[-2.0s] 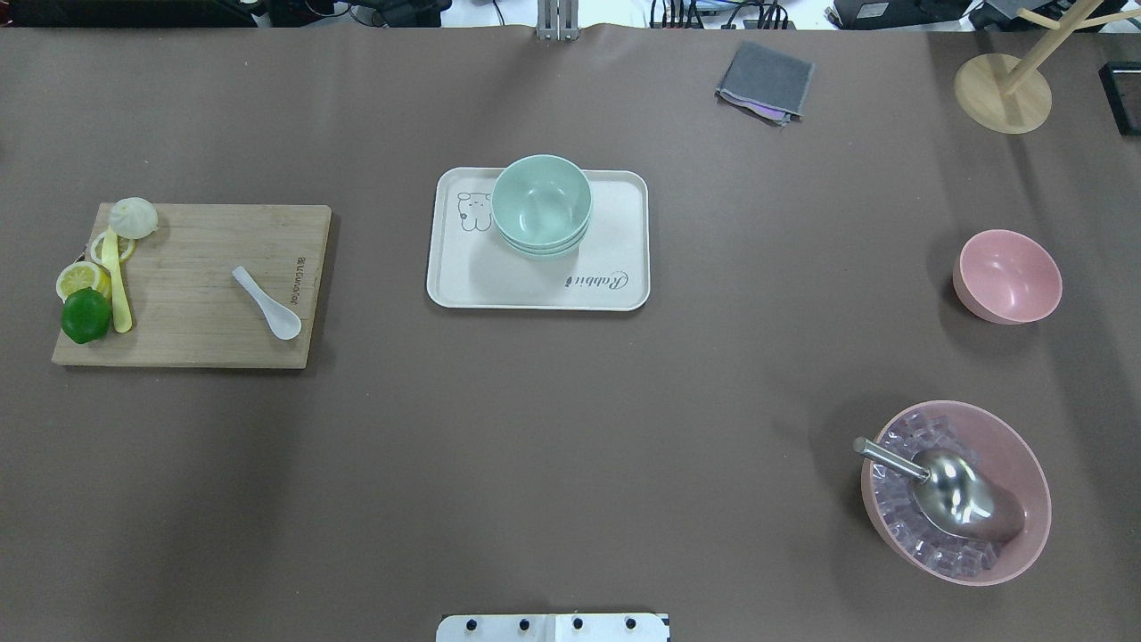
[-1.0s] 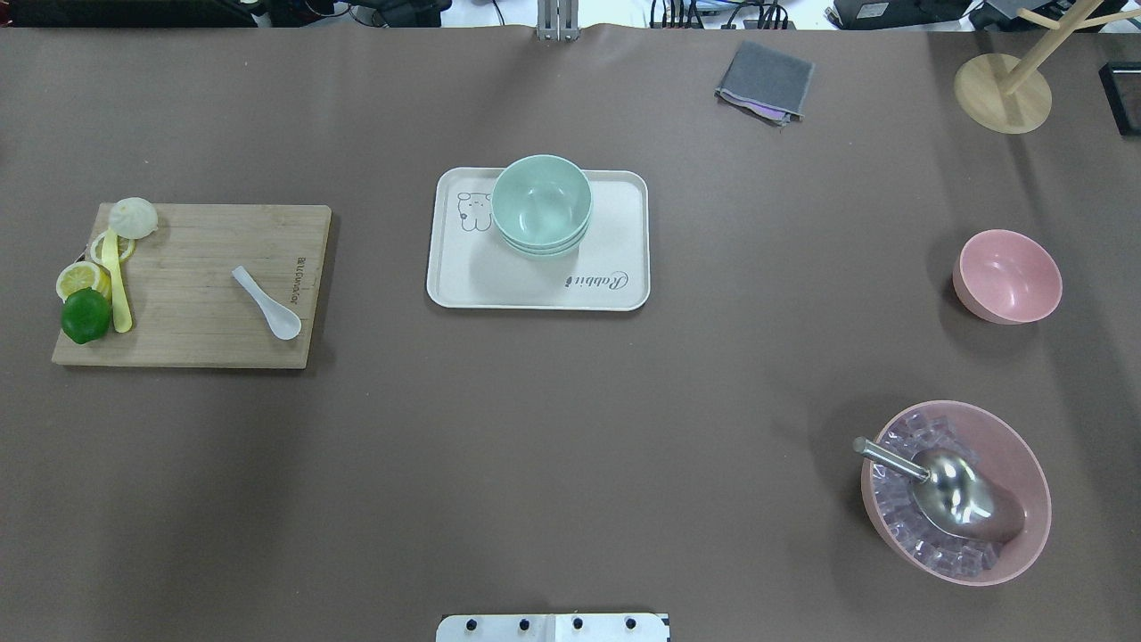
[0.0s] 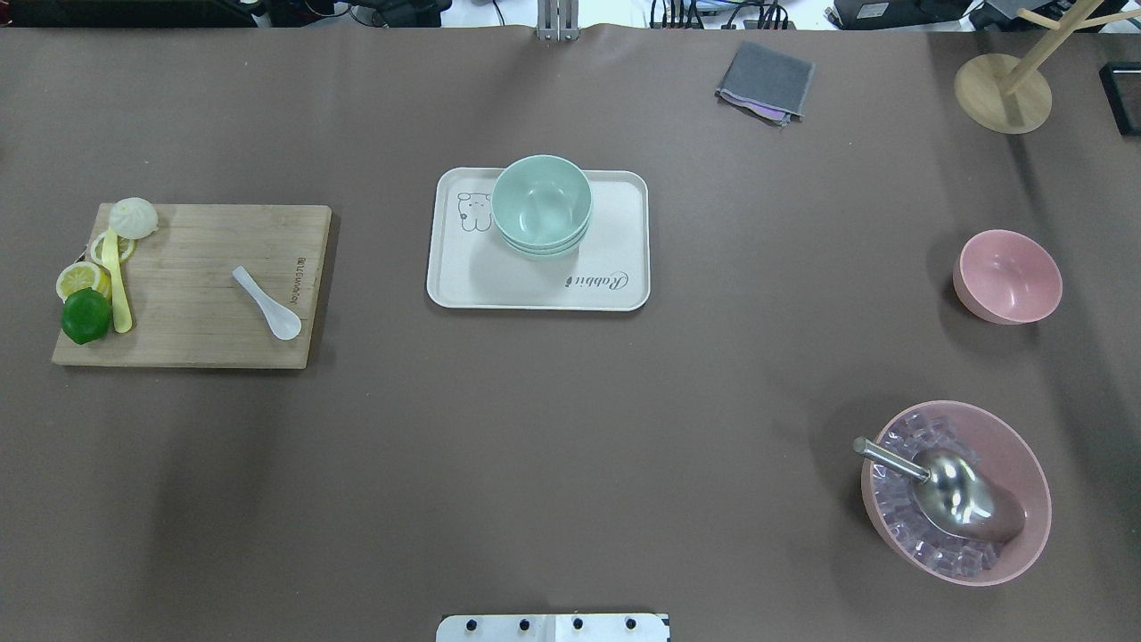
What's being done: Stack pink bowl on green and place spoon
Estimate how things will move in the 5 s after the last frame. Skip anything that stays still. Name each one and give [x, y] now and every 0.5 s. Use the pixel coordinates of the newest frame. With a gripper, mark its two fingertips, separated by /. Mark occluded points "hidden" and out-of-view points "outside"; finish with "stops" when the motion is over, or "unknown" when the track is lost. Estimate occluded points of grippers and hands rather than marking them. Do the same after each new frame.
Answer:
small pink bowl: [1007, 276] [1007, 276] [1006, 276] [1001, 274] [990, 263] [913, 212] [738, 177] [618, 174] [524, 184] [527, 188] [535, 194]
robot's right gripper: outside [1065, 236]/[1122, 221] [1023, 254]/[1073, 249] [1026, 265]/[1048, 264] [1034, 261]/[1037, 261] [956, 204]/[958, 203] [776, 169]/[779, 169] [636, 166]/[639, 167] [579, 184]/[582, 185] [579, 187]/[582, 187] [585, 192]/[588, 192]

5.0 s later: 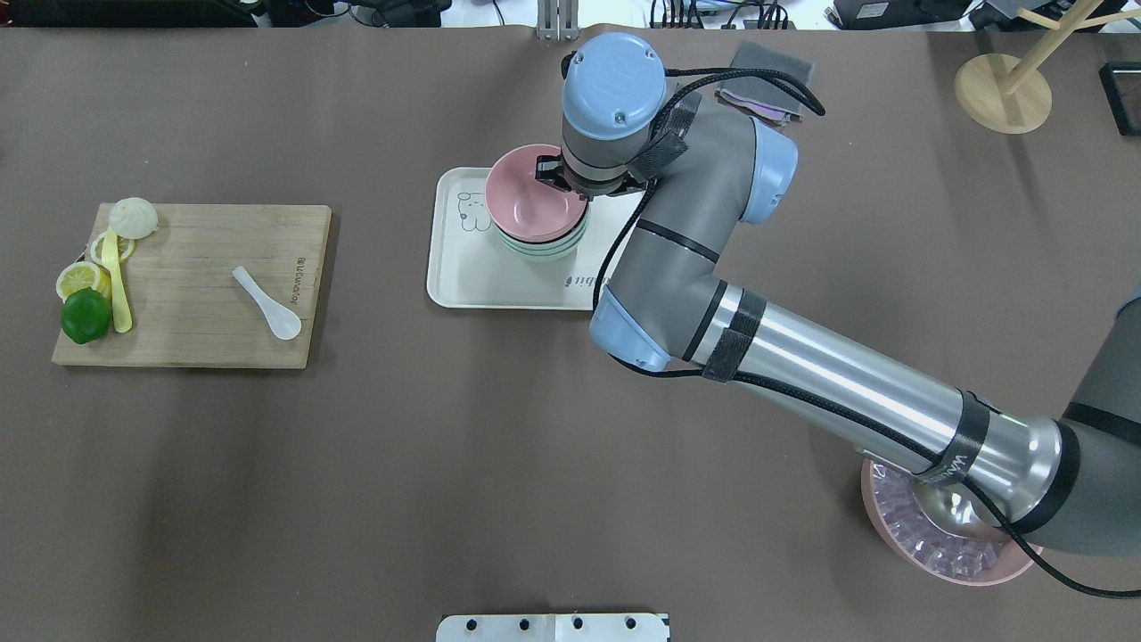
robot's left gripper: outside outside outside outside outside outside/[8, 181] [109, 234]/[176, 208] [187, 263]/[253, 236] [199, 282]/[262, 256] [220, 295]/[273, 271] [245, 285]/[255, 280]
robot's right gripper: [585, 192]/[588, 192] [585, 196]/[588, 197] [580, 196]/[590, 197] [565, 167]/[619, 174] [637, 128]/[705, 133] [799, 101]/[867, 97] [1011, 89]/[1081, 86] outside outside outside outside

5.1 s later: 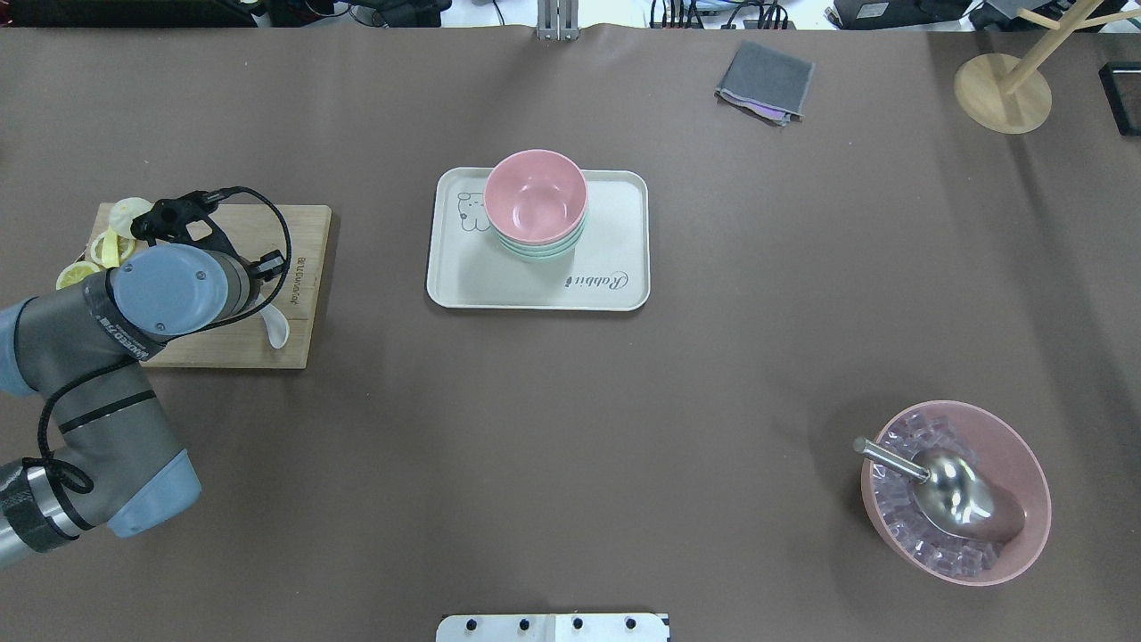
white soup spoon: [266, 312] [319, 279] [419, 214] [504, 169] [531, 189] [526, 195] [521, 193] stops
robot's left gripper: [246, 284]/[257, 279] [296, 256]/[306, 250] [396, 186]/[406, 177] [470, 152]/[478, 143] [495, 172]/[504, 163] [501, 179]/[510, 171] [499, 183]/[518, 166] [470, 204]/[528, 167] [300, 194]/[382, 188] [22, 118]/[115, 149] outside

